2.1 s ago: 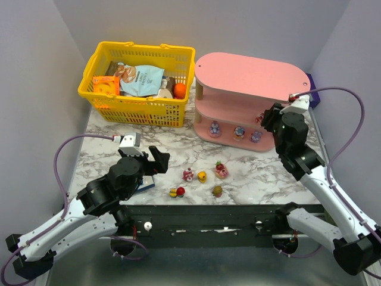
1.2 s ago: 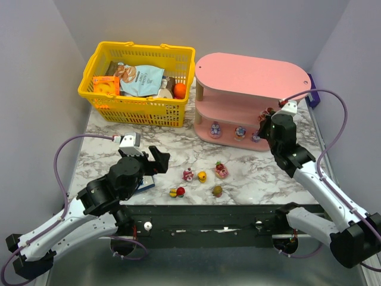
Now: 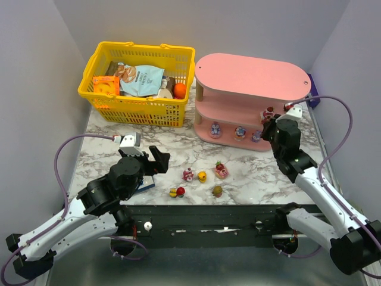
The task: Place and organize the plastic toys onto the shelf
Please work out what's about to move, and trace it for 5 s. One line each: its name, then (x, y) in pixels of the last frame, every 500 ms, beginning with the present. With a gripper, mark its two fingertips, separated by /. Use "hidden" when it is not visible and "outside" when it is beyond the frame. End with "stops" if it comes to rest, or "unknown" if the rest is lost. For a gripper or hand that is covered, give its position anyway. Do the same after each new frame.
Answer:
strawberry tart toy: (221, 170) (221, 170) (221, 170) (221, 170) (221, 170) (219, 168) (188, 130) (185, 142) stops
robot's left gripper: (149, 154)/(168, 154) (149, 154)/(168, 154) (148, 154)/(168, 154) (147, 156)/(167, 156) (148, 156)/(168, 156) (148, 156)/(168, 156) (147, 156)/(167, 156) (148, 156)/(168, 156) (159, 157)/(179, 156) (154, 155)/(173, 154) (147, 157)/(167, 156)
robot's right gripper: (266, 123)/(266, 123) (266, 123)/(266, 123) (255, 128)/(266, 129) (225, 159)/(236, 153) (219, 173)/(231, 168) (218, 173)/(227, 171) (221, 166)/(221, 166) (219, 164)/(225, 163) (206, 167)/(217, 163) (181, 172)/(192, 163) (178, 175)/(189, 166)

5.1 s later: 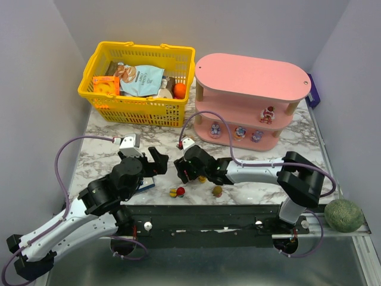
robot's right gripper: (178, 175)/(189, 167) (182, 174)/(188, 170) (187, 161)/(194, 158) (218, 128)/(226, 127) (234, 117)/(243, 117) (237, 112)/(245, 113) (236, 109)/(244, 110) (237, 108)/(245, 108) (237, 109)/(248, 109) (236, 113)/(251, 113) (238, 113)/(255, 113)

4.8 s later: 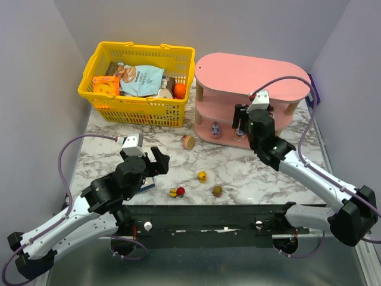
strawberry tart toy: (188, 142) (188, 142) hidden hidden hidden (198, 156) (207, 162) (213, 164) stops
robot's left gripper: (148, 157)/(168, 156) (158, 154)/(177, 151) (177, 142)/(194, 140) (184, 141)/(191, 141) (187, 150)/(195, 152) (195, 154)/(201, 161) (207, 159)/(211, 169) (211, 160)/(215, 170) (211, 155)/(215, 165) stops
robot's right gripper: (237, 113)/(254, 112) (238, 119)/(256, 118) (245, 131)/(262, 128) (247, 137)/(264, 134) (241, 141)/(256, 137) (226, 154)/(239, 148) (215, 156)/(223, 149) (211, 156)/(218, 151) (210, 156)/(214, 153) (209, 156)/(212, 154) (209, 155)/(210, 154)

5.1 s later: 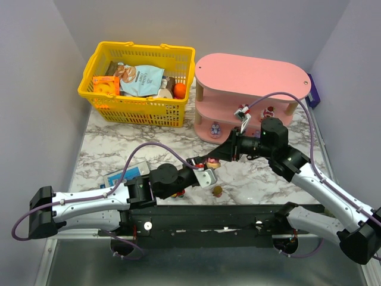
strawberry tart toy: (213, 161) (216, 149) (219, 131) (216, 121) (213, 117) (214, 113) (214, 110) stops
robot's left gripper: (210, 155)/(214, 166) (201, 144)/(215, 165) (173, 143)/(193, 157) (156, 147)/(178, 156) stops
robot's right gripper: (209, 155)/(211, 153) (213, 149)/(215, 147) (222, 123)/(226, 121) (217, 113)/(221, 112) (211, 112)/(216, 110) (212, 108)/(217, 106) (210, 106)/(215, 104) (211, 104)/(216, 103) (211, 104)/(218, 102) (208, 105)/(220, 102) (208, 102)/(226, 99)

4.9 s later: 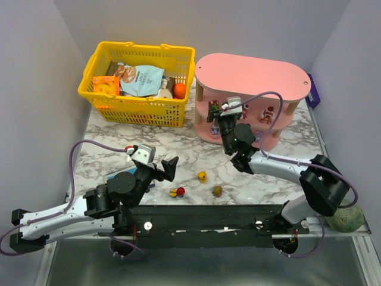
olive-haired doll in pink dress: (217, 191) (217, 191) (217, 191) (217, 191) (217, 191) (217, 191) (222, 183) (243, 146) (264, 110) (281, 87) hidden
robot's left gripper: (156, 148)/(177, 156) (157, 148)/(178, 157) (153, 155)/(173, 162) (139, 165)/(157, 168) (142, 166)/(160, 170) stops
robot's right gripper: (209, 102)/(226, 99) (216, 106)/(235, 100) (230, 134)/(247, 129) (213, 185)/(227, 178) (212, 191)/(222, 184) (212, 190)/(220, 185) (215, 188)/(219, 185) (223, 155)/(229, 154) (266, 102)/(274, 105) (282, 79)/(290, 83) (278, 79)/(285, 83)

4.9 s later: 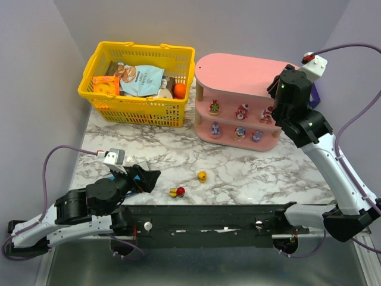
robot's right gripper: (279, 78)/(286, 82) (278, 78)/(285, 83) (279, 77)/(286, 82) (277, 77)/(287, 83) (275, 77)/(288, 86) (274, 75)/(292, 87) (286, 75)/(308, 88) (267, 103)/(287, 103) (230, 146)/(243, 139) (201, 170)/(215, 168) (196, 178)/(196, 178)

